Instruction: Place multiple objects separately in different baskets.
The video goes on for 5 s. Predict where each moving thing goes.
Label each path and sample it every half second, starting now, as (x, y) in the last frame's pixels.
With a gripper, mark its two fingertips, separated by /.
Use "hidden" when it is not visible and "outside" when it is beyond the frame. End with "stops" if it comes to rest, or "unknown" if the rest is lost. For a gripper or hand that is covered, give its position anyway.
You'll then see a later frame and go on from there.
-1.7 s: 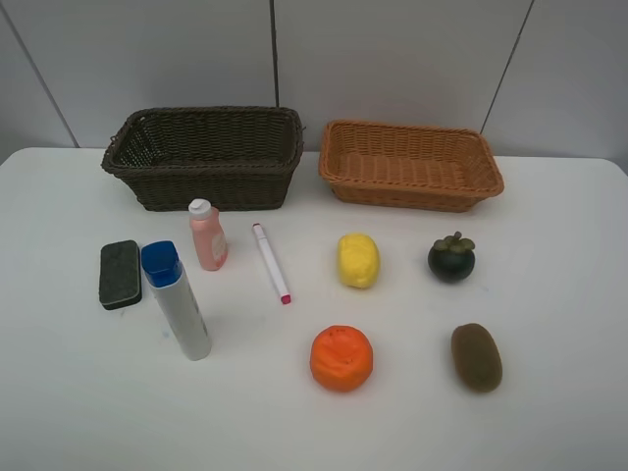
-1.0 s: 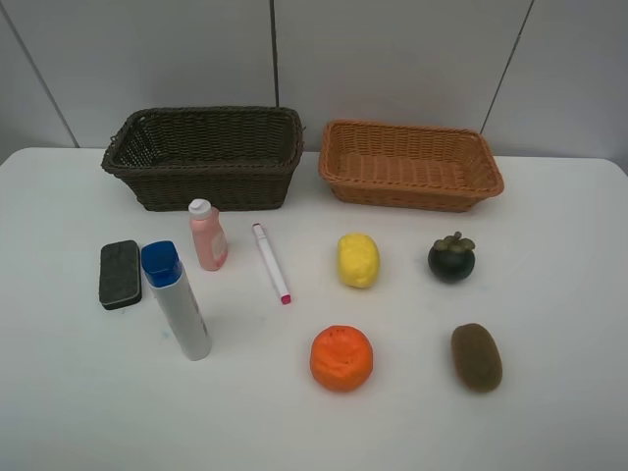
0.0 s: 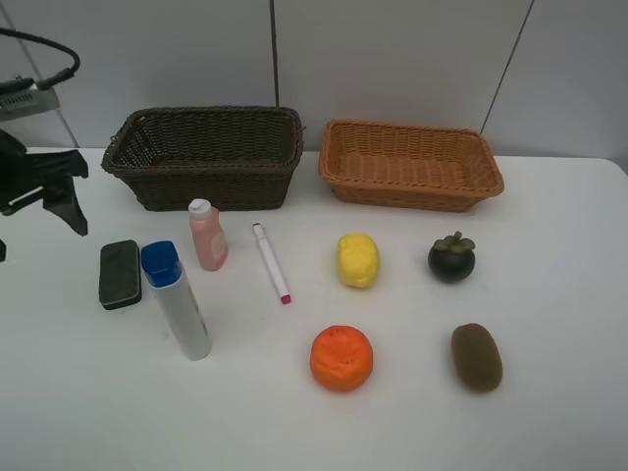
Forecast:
black board eraser: (120, 275) (120, 275) (120, 275) (120, 275) (115, 275) (98, 177) (134, 121) (170, 151) hidden hidden hidden
left gripper: (3, 261)/(85, 235) (54, 271)/(120, 242) (94, 278)/(147, 247) (99, 275)/(145, 250) (98, 273)/(136, 257) (78, 173)/(123, 159) (104, 102)/(152, 88) (115, 109)/(168, 96) (127, 138)/(185, 129) (156, 183)/(218, 179) (173, 222)/(232, 228)

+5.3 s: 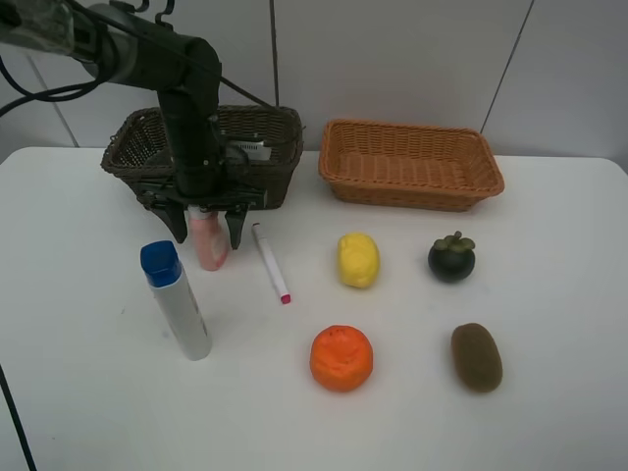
small pink bottle: (208, 235) (200, 218) (202, 104) (194, 155) (211, 149) (211, 149) (211, 149) (211, 149) (211, 149) hidden (211, 149)
white bottle with blue cap: (177, 300) (177, 300) (177, 300) (177, 300) (177, 300) (177, 300) (177, 300) (177, 300) (188, 274) (228, 170) (236, 110)
left gripper: (182, 243)/(235, 249) (185, 225)/(215, 230) (186, 107)/(217, 112) (172, 146)/(211, 142) (179, 132)/(231, 119) (141, 187)/(209, 180) (132, 267)/(206, 267) (143, 301)/(200, 303) (168, 288)/(204, 289) (209, 177)/(241, 175) (216, 110)/(252, 107)

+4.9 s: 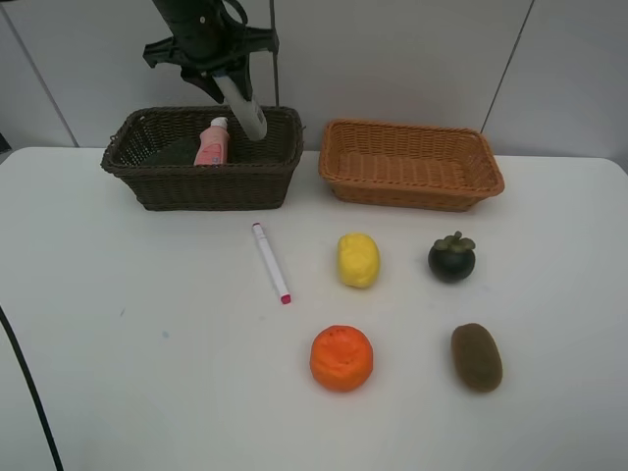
white bottle with blue cap: (238, 98) (229, 142) (229, 154) hidden hidden (215, 156) (215, 156) (215, 156) (215, 156) (212, 156) (210, 157)
white marker with pink ends: (272, 263) (272, 263) (272, 263) (272, 263) (272, 263) (272, 263) (272, 263) (272, 263) (270, 266) (293, 226) (278, 107)
left gripper: (221, 103)/(249, 100) (206, 117)/(261, 114) (213, 103)/(274, 92) (224, 177)/(292, 172) (237, 244)/(305, 243) (246, 276)/(307, 275) (245, 275)/(305, 275) (245, 275)/(303, 276) (255, 281)/(285, 282) (283, 241)/(300, 243) (270, 130)/(284, 131)

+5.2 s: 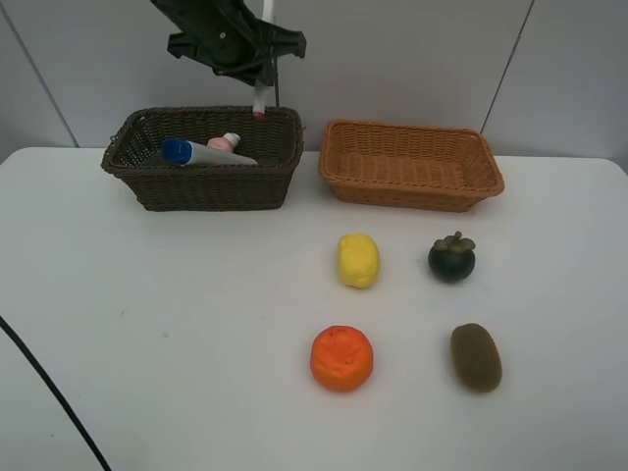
white marker with pink ends: (264, 58) (267, 120) (277, 150) stops
left gripper: (258, 86)/(270, 86) (217, 101)/(254, 103) (124, 102)/(187, 105) (20, 108)/(96, 110) outside outside outside outside outside outside outside
right gripper: outside outside outside outside outside outside outside outside outside (543, 228)/(609, 240) (457, 244)/(526, 249)

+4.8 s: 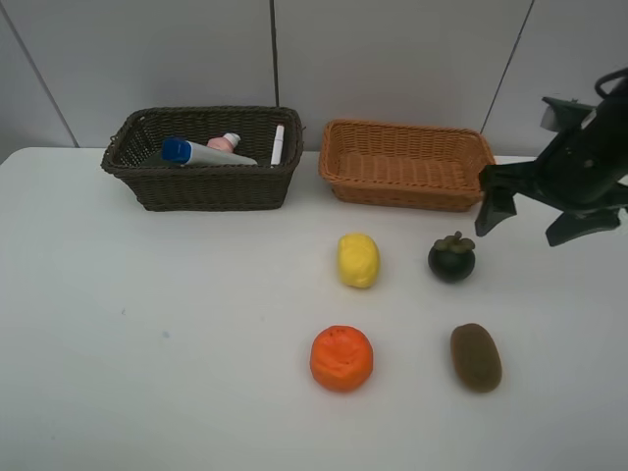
white bottle with blue cap: (209, 157) (209, 157) (209, 157) (209, 157) (209, 157) (209, 157) (208, 157) (206, 158) (208, 170) stops
dark mangosteen: (451, 259) (451, 259) (451, 259) (457, 247) (461, 206) (459, 156) (460, 155) (459, 161) stops
yellow lemon: (358, 260) (358, 260) (358, 260) (358, 260) (358, 260) (358, 260) (358, 260) (358, 260) (358, 260) (365, 255) (378, 208)
right gripper: (478, 235)/(551, 245) (425, 257)/(488, 254) (414, 273)/(474, 266) (426, 267)/(478, 259) (435, 228)/(480, 222) (432, 176)/(476, 173) (416, 186)/(466, 183) (368, 227)/(427, 219) (318, 263)/(380, 250) (332, 287)/(389, 269) (349, 235)/(401, 219)

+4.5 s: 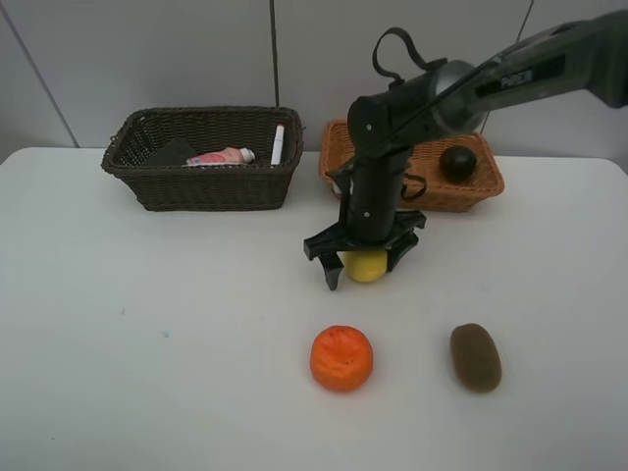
yellow lemon: (364, 257) (377, 210) (390, 164) (395, 139) (389, 143) (383, 147) stops
brown kiwi: (476, 357) (476, 357) (476, 357) (476, 357) (476, 357) (476, 357) (476, 357) (476, 357) (476, 357) (476, 357) (489, 363)
right gripper: (332, 289)/(389, 271) (348, 237)/(400, 221) (365, 185)/(412, 172) (385, 158)/(433, 149) (410, 161)/(466, 159) (435, 167)/(499, 171) (439, 230)/(505, 234) (444, 293)/(510, 297) (448, 356)/(516, 359) (446, 368)/(512, 370) (461, 382)/(516, 378)

